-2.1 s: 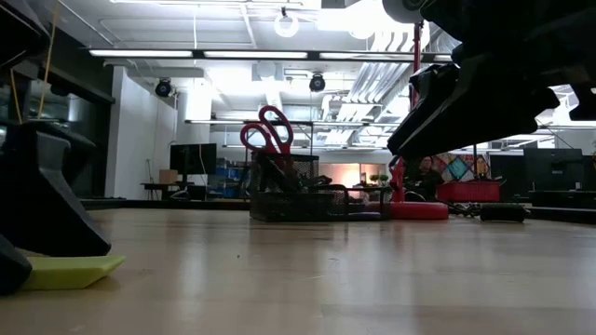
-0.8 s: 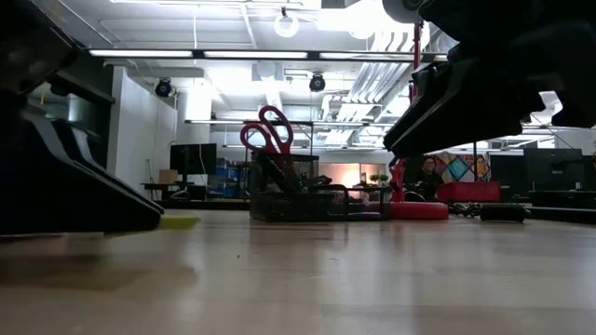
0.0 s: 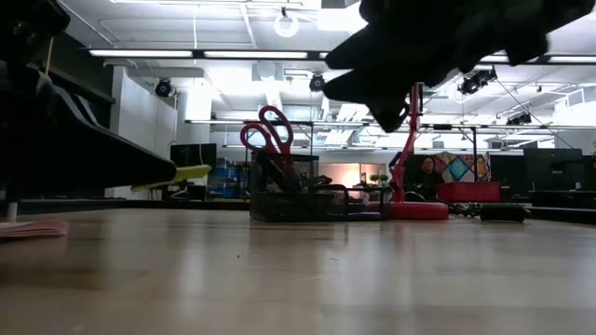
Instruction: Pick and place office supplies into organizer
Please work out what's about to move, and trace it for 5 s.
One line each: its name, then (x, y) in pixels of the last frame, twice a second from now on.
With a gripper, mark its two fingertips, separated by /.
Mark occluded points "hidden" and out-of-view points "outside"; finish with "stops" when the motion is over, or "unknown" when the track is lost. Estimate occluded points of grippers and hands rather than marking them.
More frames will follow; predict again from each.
yellow eraser: (171, 178) (222, 140) (271, 102) (280, 91) (280, 91) (287, 88) (294, 86) (301, 83) (309, 81) (313, 93) (312, 125)
robot's left gripper: (170, 147)/(170, 149) (219, 113)/(221, 114) (266, 77)/(269, 76) (275, 62)/(279, 62) (275, 63)/(279, 62) (292, 69)/(296, 69) (292, 62)/(296, 62) (309, 37)/(314, 36) (309, 45)/(314, 45) (293, 47)/(303, 48) (207, 10)/(220, 3)
robot's right gripper: (325, 67)/(320, 92) (318, 81)/(316, 109) (326, 75)/(323, 105) (320, 53)/(317, 87) (315, 62)/(314, 93) (313, 59)/(312, 91) (317, 84)/(318, 112) (313, 69)/(313, 99) (311, 77)/(311, 81) (310, 84)/(310, 86) (309, 126)/(309, 126)

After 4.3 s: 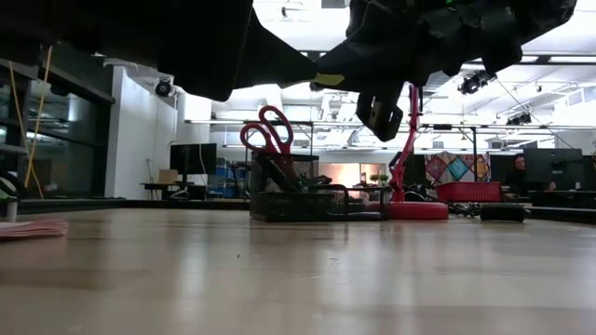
yellow eraser: (313, 80) (313, 112) (312, 144) (312, 164) (307, 168) (301, 177) (305, 194) (308, 210) stops
robot's left gripper: (306, 46)/(311, 46) (240, 32)/(255, 34) outside outside outside outside outside outside outside outside outside
robot's right gripper: (311, 80)/(310, 81) (313, 114)/(313, 115) (309, 148)/(309, 149) (314, 160)/(315, 160) (307, 166)/(307, 167) (300, 176)/(300, 177) (304, 179)/(305, 180) (299, 174)/(307, 181) (306, 159)/(312, 170) (352, 154)/(346, 160) (314, 78)/(310, 94)

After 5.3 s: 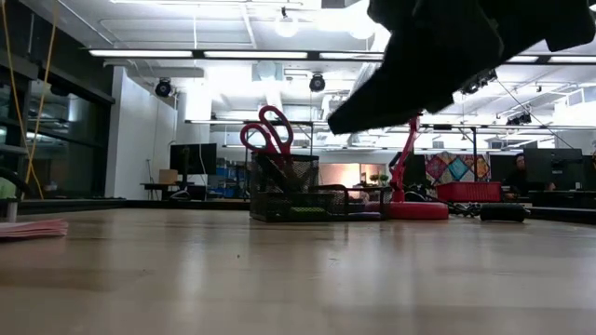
robot's left gripper: outside outside outside outside outside (128, 80)/(6, 40) (144, 103)/(80, 75) (79, 120)/outside (80, 145)/outside (44, 176)/outside (39, 194)/outside
robot's right gripper: (325, 122)/(326, 129) (348, 141)/(344, 152) (348, 144)/(343, 156) (460, 102)/(441, 122) (521, 138)/(495, 153) (519, 111)/(493, 131) stops

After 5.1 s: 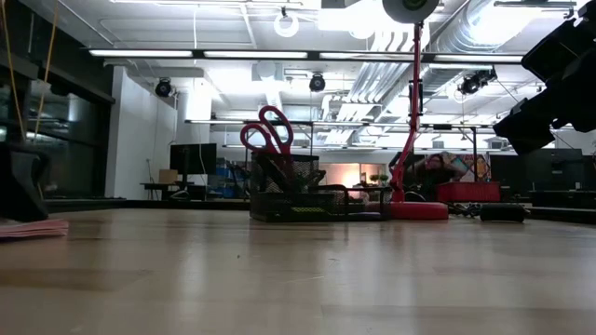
pink sticky note pad: (26, 229) (24, 226) (32, 174) (89, 139) (210, 112) (304, 78) (325, 67) (334, 54) (350, 39) (359, 38) (365, 21)
robot's left gripper: (34, 200)/outside (28, 211)/outside (45, 183)/outside (97, 173)/(62, 169) (217, 127)/(212, 118) (317, 84)/(328, 65) (326, 74)/(341, 57) (332, 82)/(346, 67) (359, 39)/(373, 20) (354, 61)/(366, 42) (368, 32)/(374, 0)

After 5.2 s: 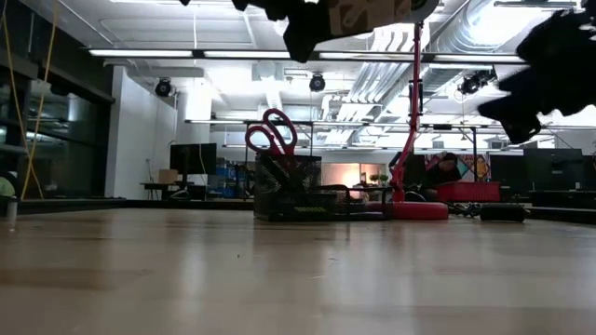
pink sticky note pad: (369, 9) (365, 15) (362, 21) (359, 27) (351, 31) (347, 34) (346, 34) (343, 37) (343, 58) (354, 99) (358, 138)
robot's left gripper: (372, 13)/outside (368, 19)/outside (364, 30)/(367, 0) (357, 43)/(362, 16) (355, 47)/(359, 21) (350, 55)/(353, 30) (350, 54)/(353, 28) (350, 53)/(353, 27) (350, 53)/(354, 27) (325, 81)/(331, 71) outside
robot's right gripper: (502, 92)/(480, 113) (475, 101)/(472, 132) (466, 62)/(459, 102) (427, 14)/(419, 64) outside/(387, 33) (395, 12)/(392, 62) (377, 4)/(375, 52) (370, 3)/(369, 49) (371, 45)/(371, 48) (377, 90)/(377, 90) (377, 126)/(377, 126)

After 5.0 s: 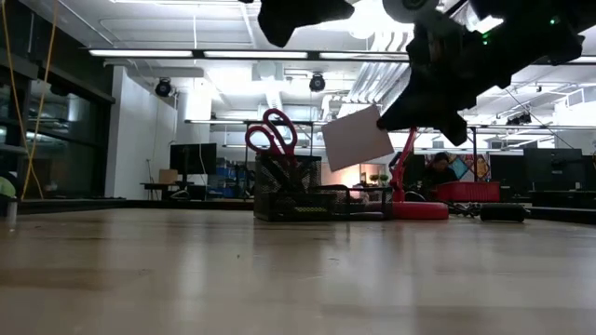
pink sticky note pad: (358, 138) (363, 150) (373, 140) (361, 161) (348, 183) (352, 197) (357, 210) stops
robot's left gripper: outside (312, 25)/outside (271, 19)/outside (257, 18)/outside (256, 23)/outside (255, 24)/outside (255, 24)/outside (254, 37)/outside (255, 60)/(229, 24) (255, 75)/(235, 47) (234, 26)/outside
robot's right gripper: (377, 126)/(377, 126) (380, 140)/(380, 140) (389, 128)/(389, 128) (366, 138)/(366, 138) (359, 170)/(359, 170) (358, 174)/(364, 179) (344, 163)/(358, 175) (357, 158)/(369, 161) (362, 156)/(375, 157) (378, 173)/(386, 167) (398, 94)/(388, 108)

